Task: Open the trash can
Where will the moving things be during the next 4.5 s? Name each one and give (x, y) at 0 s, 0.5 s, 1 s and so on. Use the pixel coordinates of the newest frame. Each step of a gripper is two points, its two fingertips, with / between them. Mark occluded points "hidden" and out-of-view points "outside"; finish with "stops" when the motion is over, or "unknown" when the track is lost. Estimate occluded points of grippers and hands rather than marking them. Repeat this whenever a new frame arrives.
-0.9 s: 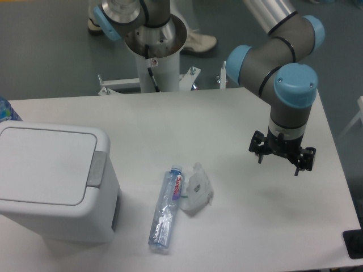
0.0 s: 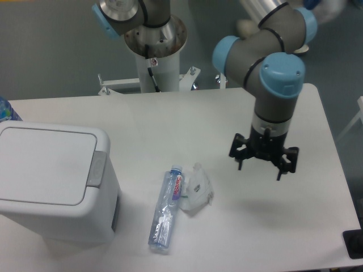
white trash can lid: (44, 165) (44, 165) (44, 165) (44, 165) (44, 165) (44, 165) (18, 152) (3, 145) stops
gripper: (277, 177)/(242, 167) (250, 187)/(213, 180) (219, 187)/(180, 181) (180, 181)/(138, 175) (155, 182)/(112, 174) (142, 181)/(98, 172) (143, 183)/(100, 175) (144, 185)/(101, 176) (158, 185)/(113, 178) (244, 180)/(204, 179)

